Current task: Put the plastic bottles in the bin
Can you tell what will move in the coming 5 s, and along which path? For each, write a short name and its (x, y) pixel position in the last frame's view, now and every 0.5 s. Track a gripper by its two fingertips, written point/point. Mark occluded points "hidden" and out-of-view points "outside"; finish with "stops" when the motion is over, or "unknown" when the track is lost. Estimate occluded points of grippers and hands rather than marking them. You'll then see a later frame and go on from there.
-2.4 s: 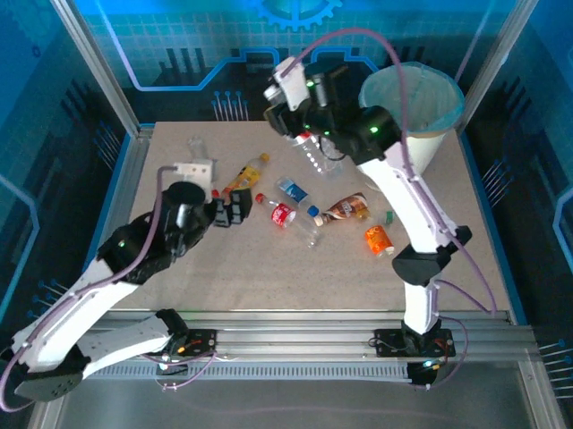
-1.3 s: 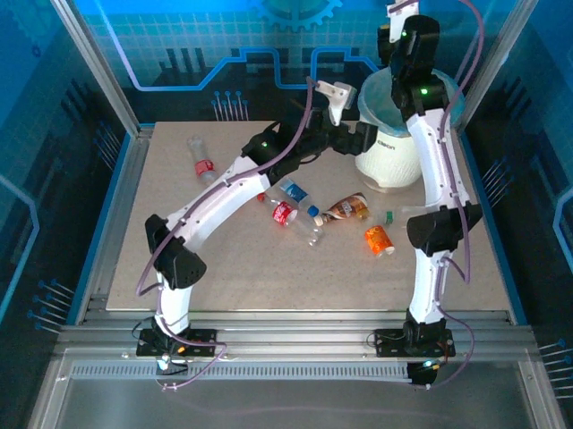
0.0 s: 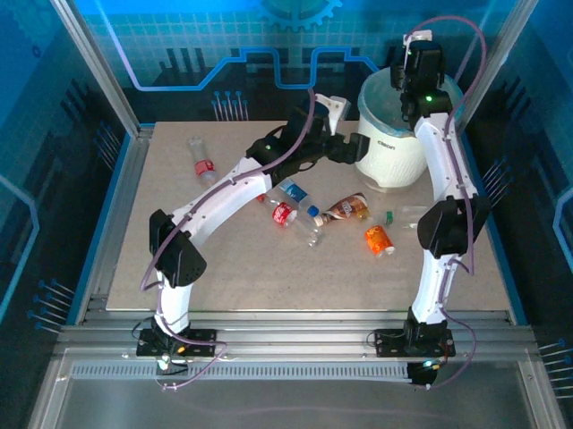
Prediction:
cola bottle with red cap: (291, 220) (291, 220) (291, 220) (291, 220) (290, 221) (293, 203) (307, 152) (349, 110) (398, 72) (407, 78) (406, 95)
robot's left gripper: (333, 131)/(363, 140) (302, 138)/(333, 148) (243, 198)/(275, 210) (226, 225)/(258, 233) (220, 237)/(252, 242) (218, 236)/(251, 240) (224, 195)/(259, 202) (270, 138)/(305, 148) (298, 139)/(330, 149) stops
robot's right gripper: (404, 66)/(432, 64) (355, 76)/(384, 68) (300, 198)/(322, 185) (281, 217)/(300, 204) (278, 228)/(295, 214) (279, 230)/(292, 220) (285, 177)/(301, 167) (363, 86)/(383, 83) (398, 63)/(419, 64) (400, 91)/(427, 93) (411, 82)/(437, 86)

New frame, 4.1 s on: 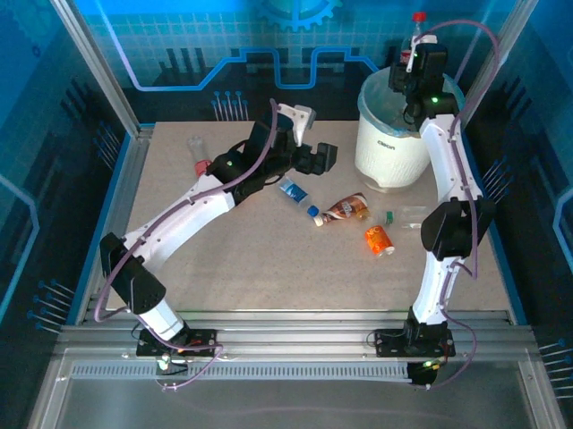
cola bottle with red cap: (408, 64) (407, 81) (406, 98) (405, 102) (403, 103) (401, 103) (403, 110) (405, 115) stops
short bottle with orange label: (375, 235) (375, 235) (375, 235) (375, 235) (375, 235) (375, 235) (375, 235) (375, 235) (376, 235) (375, 233) (372, 221)
robot's left gripper: (299, 139)/(331, 148) (300, 138)/(332, 147) (301, 138)/(333, 147) (294, 144)/(326, 153) (292, 145)/(325, 156) (292, 149)/(324, 159) (274, 155)/(307, 168) (266, 216)/(292, 231) (277, 229)/(301, 245) (284, 238)/(307, 254) (289, 218)/(313, 236)
robot's right gripper: (399, 69)/(420, 70) (404, 89)/(431, 92) (408, 84)/(434, 87) (416, 54)/(434, 56) (396, 96)/(410, 98) (395, 102)/(408, 104) (380, 106)/(401, 104) (374, 229)/(399, 226) (368, 239)/(393, 238) (368, 239)/(384, 237) (366, 227)/(382, 224)

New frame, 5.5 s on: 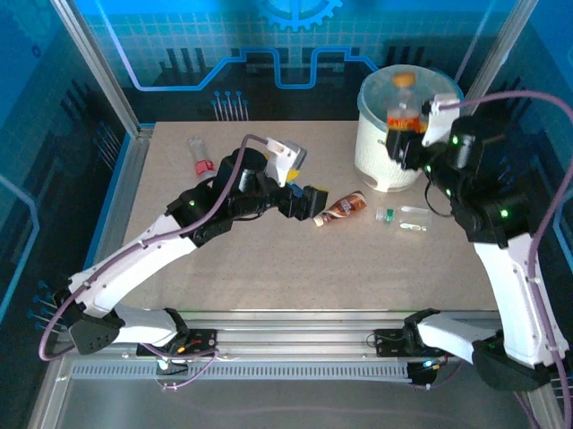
short bottle with orange label: (404, 113) (423, 79) (419, 123) (422, 123) (425, 123) (426, 123) (426, 123) hidden hidden hidden hidden
water bottle with blue label: (297, 196) (297, 196) (297, 196) (297, 196) (297, 196) (297, 196) (300, 197) (319, 177) (347, 141) (376, 105) (395, 99)
robot's left gripper: (299, 173)/(327, 192) (299, 169)/(328, 187) (296, 172)/(326, 190) (296, 173)/(325, 191) (268, 176)/(300, 190) (207, 201)/(234, 193) (206, 216)/(231, 205) (207, 218)/(232, 207) (208, 214)/(232, 204) (257, 178)/(284, 182) (279, 194)/(306, 201)
robot's right gripper: (394, 130)/(414, 128) (416, 90)/(434, 93) (417, 87)/(446, 91) (410, 108)/(438, 112) (327, 140)/(352, 132) (267, 195)/(288, 184) (276, 199)/(297, 184) (283, 200)/(296, 191) (278, 184)/(292, 174) (328, 80)/(349, 71) (386, 68)/(406, 67)

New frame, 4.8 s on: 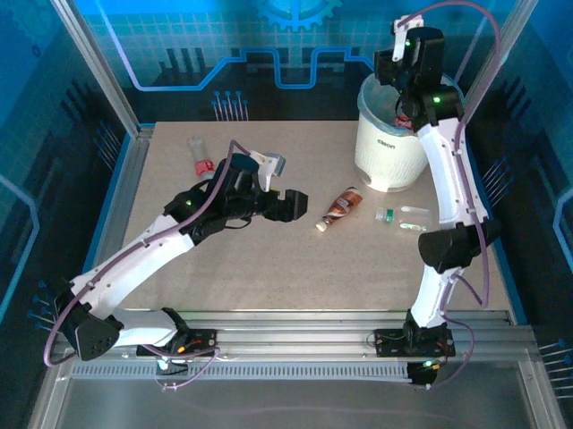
water bottle with blue label: (391, 93) (403, 111) (395, 116) stops
clear bottle with green label: (405, 218) (405, 218) (405, 218) (405, 218) (405, 218) (405, 218) (405, 218) (405, 218) (405, 223) (395, 227) (379, 176)
robot's left gripper: (279, 194)/(306, 200) (280, 195)/(307, 202) (286, 198)/(313, 206) (284, 196)/(312, 206) (294, 203)/(320, 227) (345, 258)/(345, 298) (345, 263)/(341, 303) (345, 264)/(339, 305) (344, 262)/(339, 302) (328, 216)/(343, 252) (283, 179)/(314, 195)
robot's right gripper: (384, 56)/(404, 53) (400, 102)/(425, 104) (409, 92)/(437, 96) (376, 106)/(402, 107) (400, 191)/(426, 202) (411, 209)/(432, 234) (415, 202)/(432, 230) (411, 204)/(425, 232) (412, 210)/(420, 228) (402, 206)/(415, 221) (367, 184)/(385, 190)

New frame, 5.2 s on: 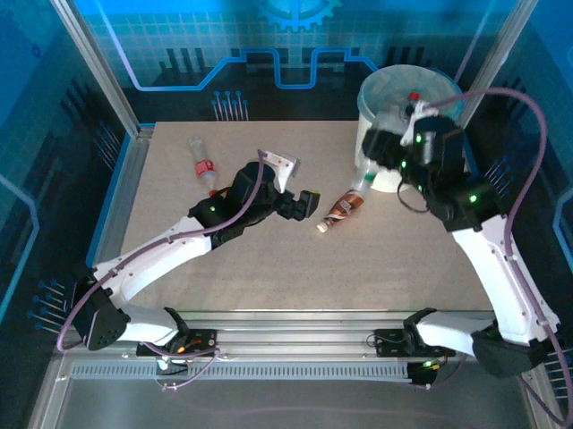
clear bottle with green label: (373, 156) (388, 139) (403, 121) (413, 116) (419, 120) (424, 122) stops
orange juice bottle with yellow cap: (244, 180) (244, 180) (244, 180) (244, 180) (244, 180) (244, 180) (243, 179) (243, 179) (247, 178) (253, 164) (267, 105)
robot's left gripper: (284, 178)/(315, 193) (283, 178)/(313, 193) (282, 179)/(312, 194) (279, 178)/(309, 192) (219, 169)/(251, 171) (186, 177)/(215, 169) (187, 183)/(216, 175) (190, 183)/(217, 175) (191, 185)/(218, 176) (191, 185)/(219, 176) (210, 161)/(239, 161)
robot's right gripper: (372, 135)/(393, 141) (421, 62)/(445, 69) (414, 95)/(447, 99) (410, 90)/(441, 96) (312, 103)/(346, 99) (247, 171)/(275, 170) (238, 181)/(264, 187) (235, 179)/(255, 187) (234, 176)/(253, 186) (244, 181)/(258, 187) (258, 119)/(275, 119)

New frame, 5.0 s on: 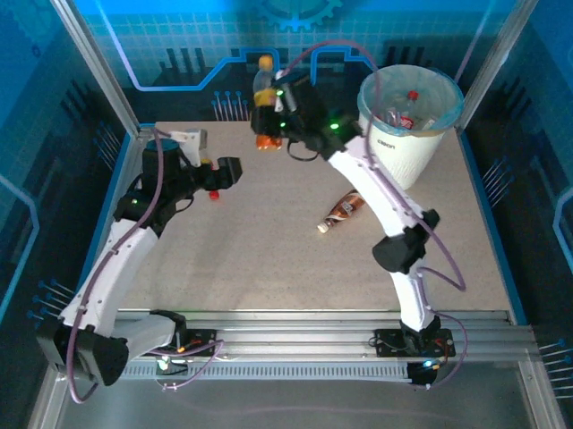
orange juice bottle with yellow cap: (267, 105) (372, 65) (423, 72) (421, 90) (409, 109) stops
cola bottle with red cap: (203, 166) (203, 166) (203, 166) (203, 166) (203, 166) (203, 166) (203, 166) (204, 166) (204, 166) (216, 136) (270, 155)
robot's left gripper: (209, 162)/(238, 162) (309, 126)/(336, 143) (366, 133)/(392, 150) (369, 139)/(395, 153) (292, 117)/(322, 121) (192, 147)/(219, 137) (188, 169)/(212, 158) (195, 172)/(214, 164) (198, 174)/(214, 169) (208, 146)/(225, 143) (304, 157)/(315, 177)
robot's right gripper: (257, 120)/(274, 120) (362, 70)/(381, 72) (422, 82)/(441, 87) (411, 89)/(441, 98) (402, 86)/(432, 93) (293, 152)/(322, 143) (286, 164)/(315, 154) (288, 169)/(316, 159) (302, 173)/(331, 164) (319, 165)/(349, 157) (333, 169)/(360, 140)

